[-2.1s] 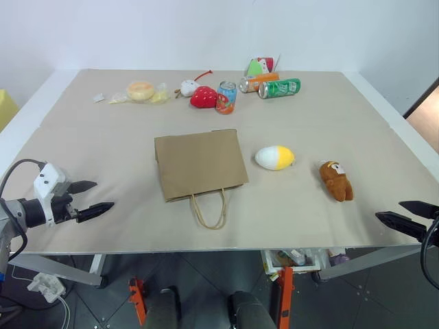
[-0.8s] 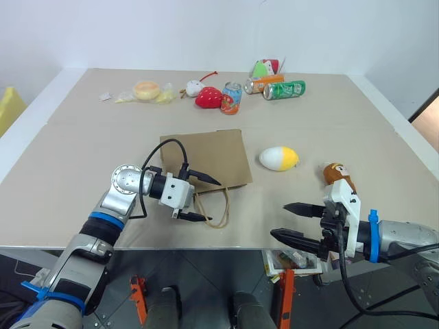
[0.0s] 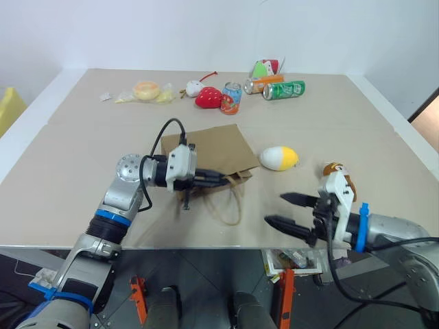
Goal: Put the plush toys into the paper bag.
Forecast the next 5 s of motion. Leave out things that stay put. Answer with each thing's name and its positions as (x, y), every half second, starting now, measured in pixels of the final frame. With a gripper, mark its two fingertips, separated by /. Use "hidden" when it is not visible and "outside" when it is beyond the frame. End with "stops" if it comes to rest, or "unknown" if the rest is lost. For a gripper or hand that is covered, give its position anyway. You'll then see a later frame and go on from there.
brown plush bear: (338, 181) (338, 181) (338, 181) (338, 181) (338, 181) (338, 181) (338, 181) (338, 181) (338, 181) (338, 172) (339, 161)
left gripper: (227, 176)/(230, 181) (236, 153)/(238, 156) (233, 133)/(235, 136) (230, 115)/(232, 117) (232, 109)/(234, 111) (236, 104)/(237, 106) (246, 108)/(247, 112) (242, 126)/(243, 129) stops
right gripper: (279, 195)/(264, 218) (255, 182)/(245, 194) (234, 175)/(229, 181) (219, 168)/(217, 170) (207, 156)/(205, 159) (215, 173)/(213, 175) (220, 172)/(218, 175) (257, 164)/(247, 169) (346, 147)/(318, 157) (348, 150)/(326, 157) (335, 147)/(324, 153)

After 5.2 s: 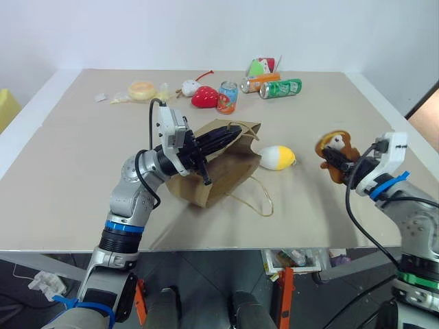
brown paper bag: (213, 162) (213, 161) (211, 159) (208, 156) (206, 154) (208, 156) (212, 159) (212, 155) (212, 153) stops
brown plush bear: (339, 156) (276, 168) (242, 171) (226, 167) (221, 169) (219, 173) (225, 175) (235, 171) (240, 167) stops
white and yellow plush egg: (277, 158) (277, 158) (277, 158) (277, 158) (277, 158) (277, 158) (277, 158) (277, 158) (277, 158) (277, 157) (286, 149)
left gripper: (240, 126)/(241, 130) (241, 126)/(242, 130) (242, 126)/(244, 129) (244, 125)/(245, 129) (244, 124)/(245, 128) (242, 124)/(244, 127) (241, 123)/(243, 127) (227, 99)/(229, 102) (220, 87)/(223, 90) (219, 85)/(221, 87) (217, 83)/(219, 86)
right gripper: (330, 146)/(322, 151) (265, 165)/(260, 170) (231, 170)/(226, 174) (213, 164)/(209, 168) (208, 165)/(205, 169) (210, 160)/(204, 168) (222, 145)/(211, 159) (270, 134)/(252, 142) (289, 140)/(267, 146) (285, 150)/(268, 157) (292, 148)/(279, 154)

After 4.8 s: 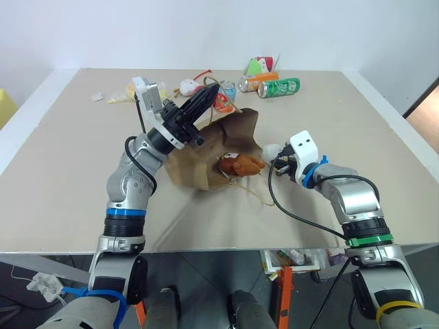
brown paper bag: (211, 151) (212, 151) (213, 151) (213, 151) (213, 150) (213, 147) (212, 147) (213, 148) (224, 156) (234, 163) (238, 166)
brown plush bear: (240, 164) (240, 167) (241, 168) (240, 170) (241, 167) (242, 161) (241, 159) (243, 158) (240, 145) (237, 131) (249, 136)
white and yellow plush egg: (276, 156) (266, 145) (236, 141) (218, 147) (209, 153) (206, 158) (205, 158) (207, 158) (225, 162) (243, 166) (245, 170)
left gripper: (217, 83)/(219, 86) (220, 84)/(222, 87) (223, 85)/(225, 87) (222, 84)/(224, 87) (221, 82)/(223, 85) (212, 74)/(214, 76) (211, 76)/(213, 78) (211, 77)/(213, 79) (205, 97)/(207, 99) (199, 117)/(200, 119) (198, 113)/(199, 115)
right gripper: (283, 153)/(270, 161) (272, 144)/(260, 151) (243, 140)/(231, 147) (230, 142)/(217, 150) (246, 135)/(228, 149) (277, 154)/(263, 174) (269, 184)/(261, 207) (267, 194)/(265, 198) (262, 168)/(260, 172) (257, 141)/(255, 145) (272, 124)/(264, 141)

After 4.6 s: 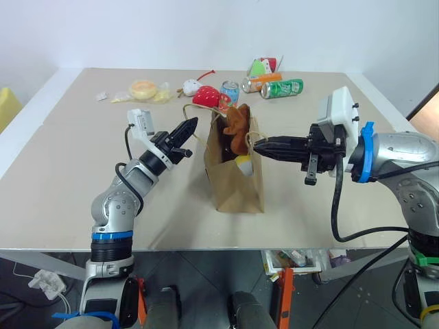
brown paper bag: (235, 163) (239, 167) (243, 170) (243, 170) (243, 170) (238, 169) (226, 166) (221, 164) (223, 163) (224, 163) (226, 165)
brown plush bear: (237, 130) (252, 138) (264, 144) (264, 144) (264, 144) (258, 143) (248, 141) stops
white and yellow plush egg: (244, 164) (245, 172) (247, 178) (247, 178) (247, 178) (238, 176) (224, 175) hidden (217, 171) hidden hidden
left gripper: (197, 117)/(198, 119) (198, 112)/(200, 114) (193, 120)/(195, 125) (191, 144)/(193, 157) (189, 169)/(192, 190) (198, 164)/(205, 189) (189, 161)/(196, 187) (182, 158)/(191, 184) (191, 160)/(204, 184) (199, 165)/(207, 176) (196, 171)/(199, 173)
right gripper: (254, 143)/(253, 147) (277, 120)/(267, 139) (303, 103)/(287, 134) (309, 149)/(300, 166) (316, 195)/(313, 197) (259, 189)/(257, 192) (219, 185)/(217, 188) (212, 181)/(210, 184) (241, 175)/(239, 178) (259, 166)/(257, 169) (284, 155)/(282, 157)

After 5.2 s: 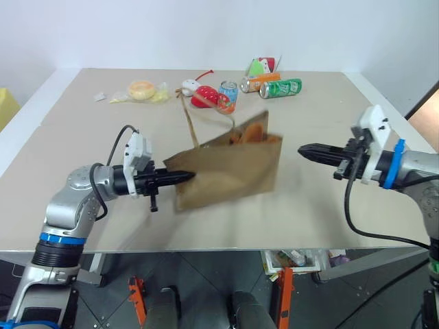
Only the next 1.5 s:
brown paper bag: (227, 167) (225, 184) stops
brown plush bear: (251, 145) (253, 171) (253, 177) (252, 178)
left gripper: (193, 172)/(196, 175) (193, 181)/(197, 183) (188, 165)/(190, 182) (179, 149)/(180, 171)
right gripper: (300, 148)/(298, 151) (321, 142)/(319, 145) (316, 157)/(314, 160) (305, 175)/(303, 179)

